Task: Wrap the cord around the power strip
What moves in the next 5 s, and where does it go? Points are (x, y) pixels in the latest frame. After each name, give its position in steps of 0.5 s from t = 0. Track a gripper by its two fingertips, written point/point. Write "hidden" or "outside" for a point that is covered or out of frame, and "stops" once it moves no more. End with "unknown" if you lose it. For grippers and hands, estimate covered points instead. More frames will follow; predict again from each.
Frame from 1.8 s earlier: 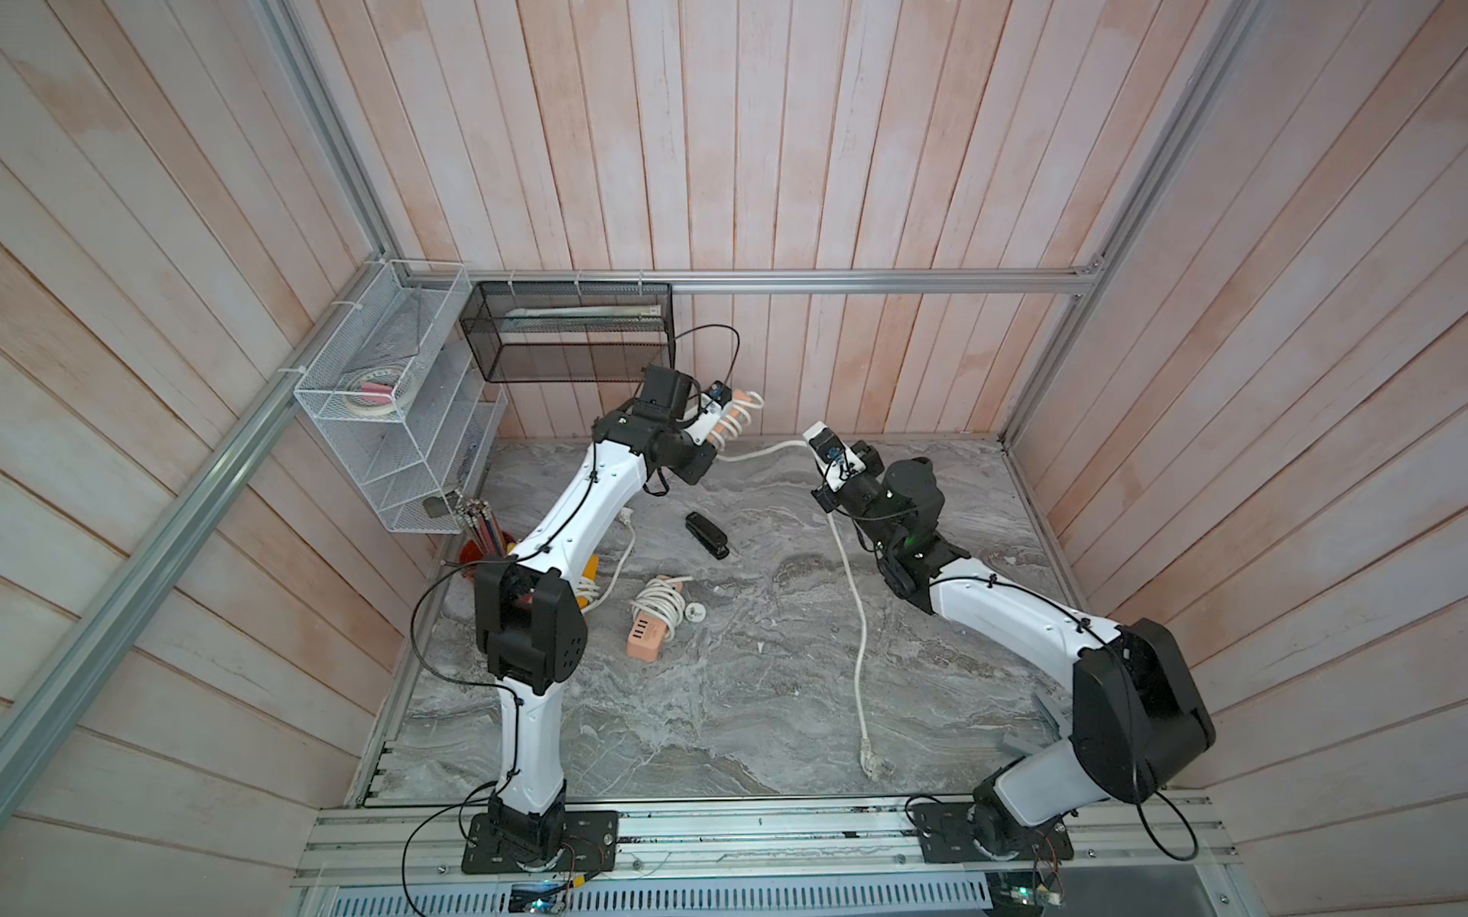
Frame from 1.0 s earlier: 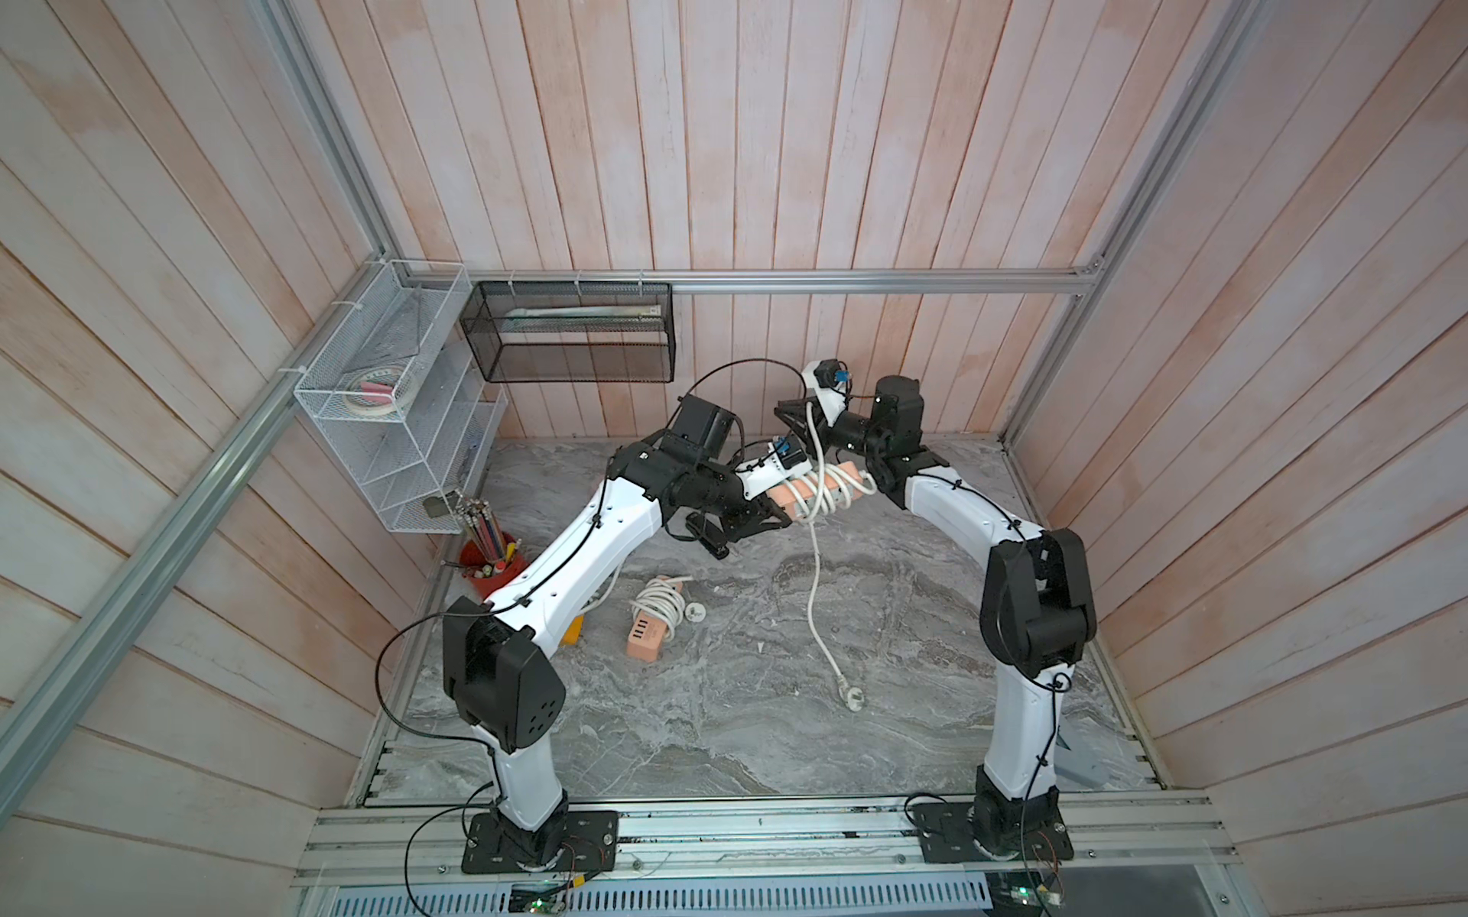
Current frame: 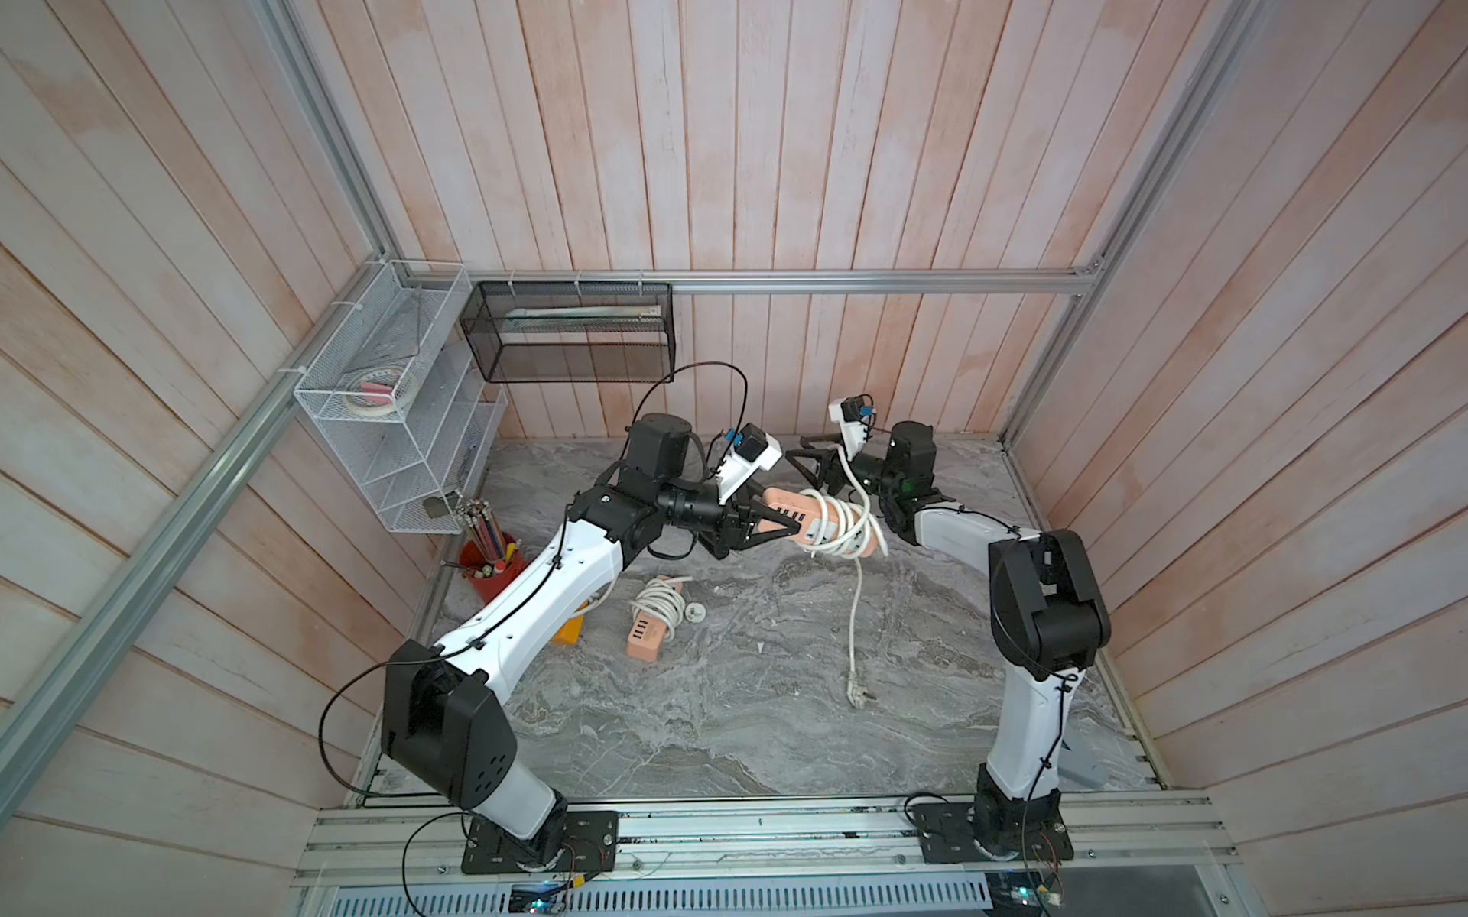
salmon-pink power strip: (821, 520) (824, 538) (826, 543) (806, 490) (751, 430) (695, 390) (739, 480) (767, 497) (780, 486) (770, 459) (720, 432)
white power cord with plug: (842, 534) (839, 528) (839, 523) (829, 512) (790, 486) (750, 468) (777, 475) (794, 485) (804, 481) (797, 458) (748, 450)
robot's left gripper: (795, 513)/(798, 528) (787, 543)/(792, 555) (804, 536)/(808, 548) (800, 500)/(803, 513) (749, 438)/(757, 445) (683, 398)/(698, 402) (711, 480)/(723, 490) (752, 496)/(759, 508) (758, 487)/(764, 498) (748, 465)/(756, 476) (690, 430)/(703, 433)
robot's right gripper: (787, 454)/(801, 442) (791, 418)/(794, 415) (764, 399)/(769, 393) (758, 479)/(773, 474) (764, 503)/(765, 503) (757, 536)/(759, 533) (792, 416)/(794, 413) (754, 424)/(755, 422) (766, 490)/(773, 484) (777, 493)/(781, 491) (744, 538)/(745, 536)

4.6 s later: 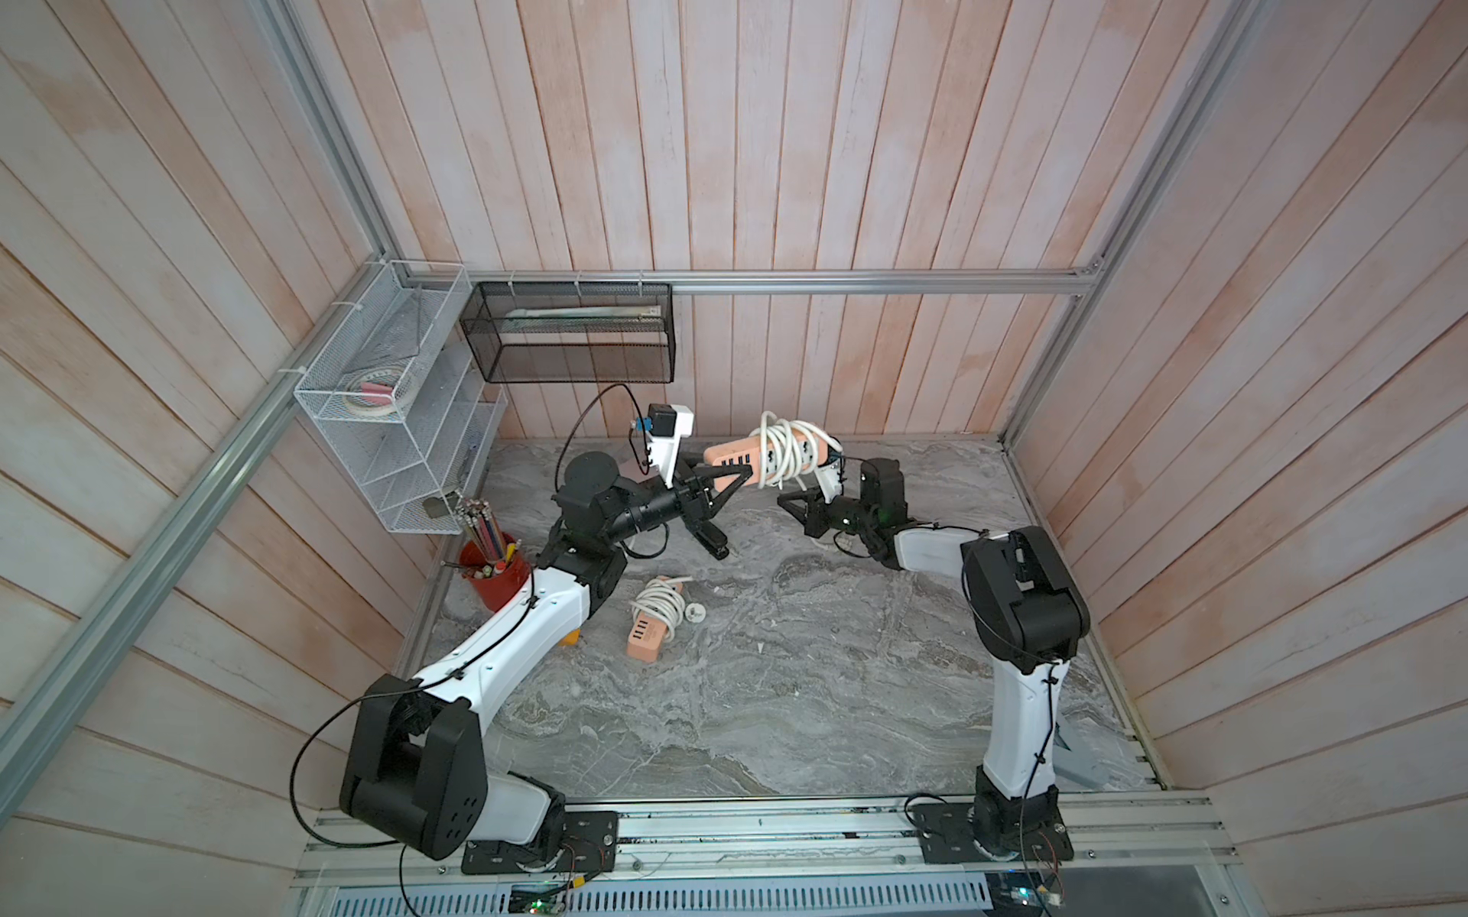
salmon-pink power strip: (766, 454) (709, 426) (755, 484) (767, 530) (780, 575) (777, 551) (782, 528) (792, 561) (799, 591) (805, 599) (807, 603)
white power cord with plug: (794, 454) (736, 449) (775, 481) (787, 528) (798, 575) (801, 552) (807, 527) (813, 556) (817, 585) (822, 596) (823, 601)
robot's left gripper: (740, 458)/(749, 468) (691, 436)/(705, 439) (739, 489)/(751, 500) (768, 573)/(773, 585) (767, 585)/(768, 596) (767, 548)/(770, 555) (763, 537)/(773, 541) (779, 568)/(793, 567) (787, 605)/(799, 601) (799, 616)/(811, 611) (797, 617)/(810, 613)
robot's right gripper: (777, 500)/(779, 499) (742, 539)/(744, 537) (774, 470)/(775, 467) (783, 501)/(786, 486) (788, 530)/(791, 516) (789, 567)/(791, 564) (794, 572)/(796, 572) (821, 571)/(823, 574) (830, 579)/(842, 595) (822, 558)/(843, 581) (805, 576)/(842, 613)

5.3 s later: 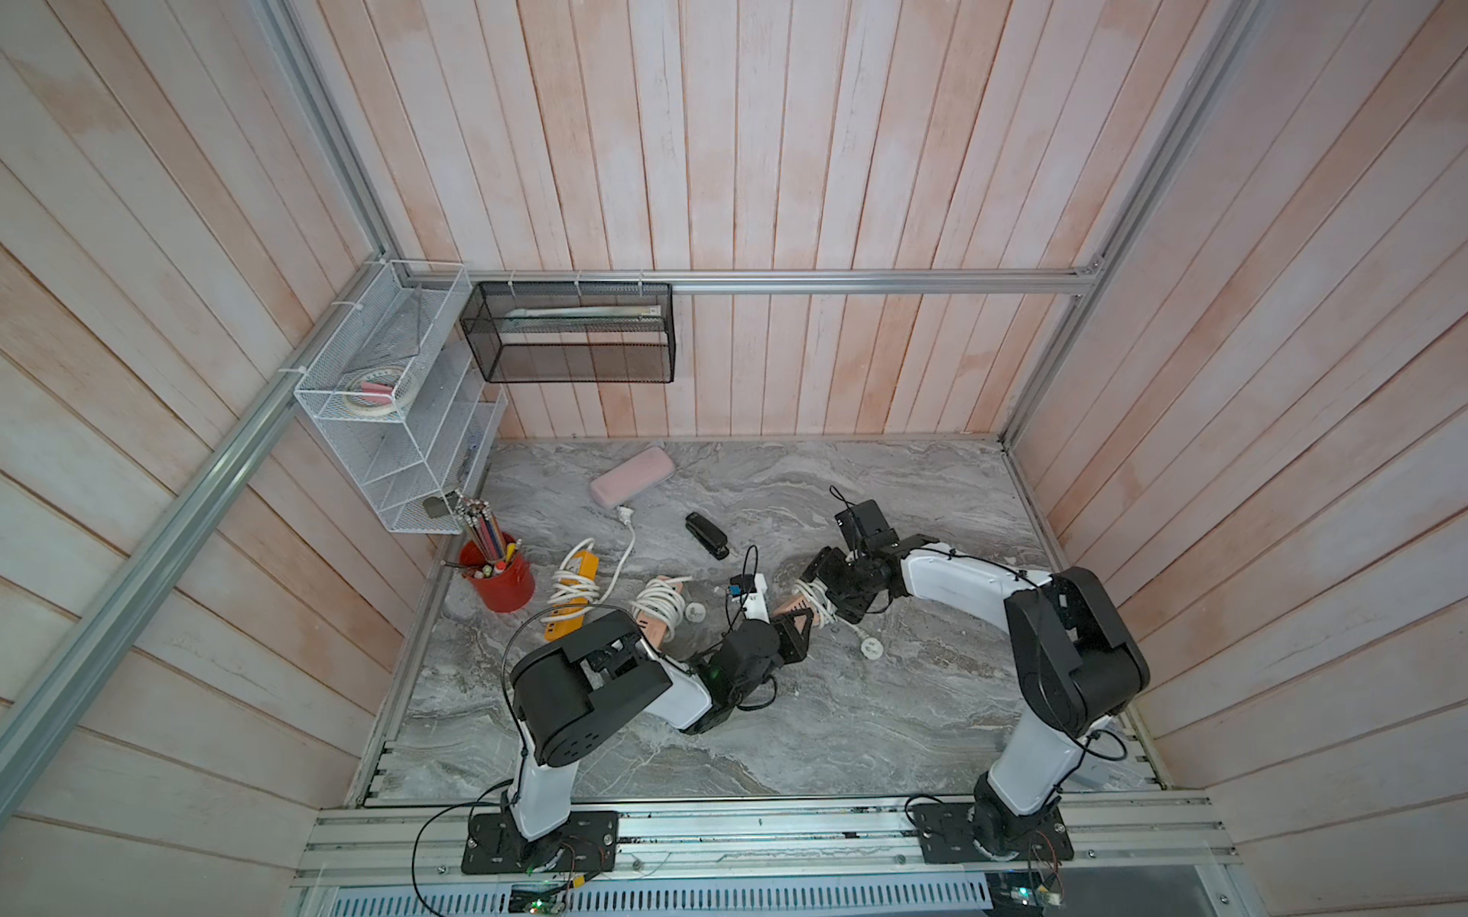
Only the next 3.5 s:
salmon-pink power strip: (807, 603) (856, 585) (865, 589) stops
white power cord with plug: (821, 603) (865, 571) stops
robot's left gripper: (798, 618)/(811, 615) (780, 594)/(817, 599) (710, 554)/(751, 563) (638, 532)/(683, 538) (550, 551)/(605, 547) (532, 567)/(589, 562) stops
robot's right gripper: (802, 580)/(831, 608) (838, 562)/(876, 567) (851, 573)/(902, 563) (868, 510)/(925, 510) (936, 559)/(996, 569) (945, 563)/(1005, 572) (949, 551)/(1009, 563) (950, 551)/(1009, 563)

